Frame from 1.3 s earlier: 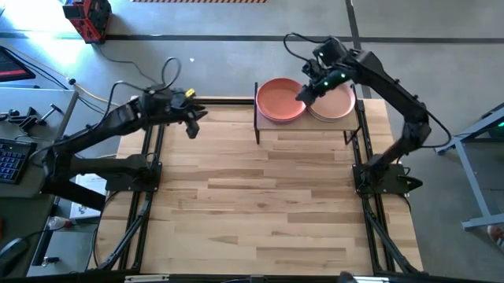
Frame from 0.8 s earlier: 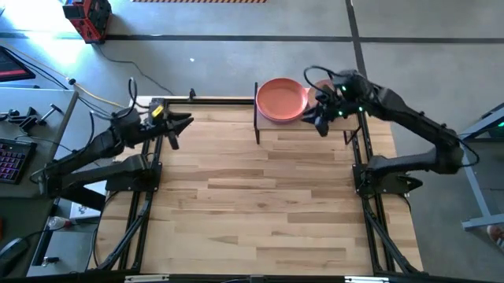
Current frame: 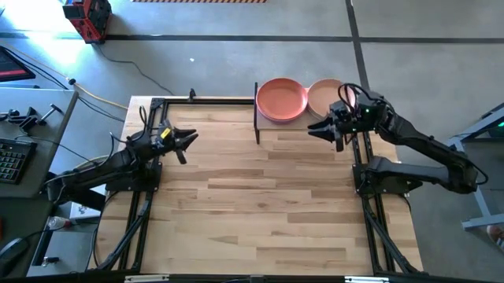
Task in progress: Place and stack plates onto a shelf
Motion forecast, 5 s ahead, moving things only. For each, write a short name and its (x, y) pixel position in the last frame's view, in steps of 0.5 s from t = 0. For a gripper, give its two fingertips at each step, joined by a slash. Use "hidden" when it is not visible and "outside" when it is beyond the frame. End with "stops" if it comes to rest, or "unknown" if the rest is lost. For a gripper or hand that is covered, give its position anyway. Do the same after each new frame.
robot's left gripper: (196, 131)/(198, 135) (196, 132)/(198, 135) (198, 136)/(199, 139) (198, 137)/(199, 140) (198, 136)/(199, 140) (198, 136)/(199, 140) (197, 138)/(199, 141) (198, 146)/(199, 151) (199, 156)/(199, 160) stops
robot's right gripper: (308, 132)/(308, 128) (311, 139)/(311, 134) (303, 142)/(304, 138) (303, 153)/(304, 149) (305, 163)/(305, 159) (306, 168)/(306, 164) (306, 168)/(306, 164) (315, 162)/(314, 157) (320, 160)/(319, 155) stops

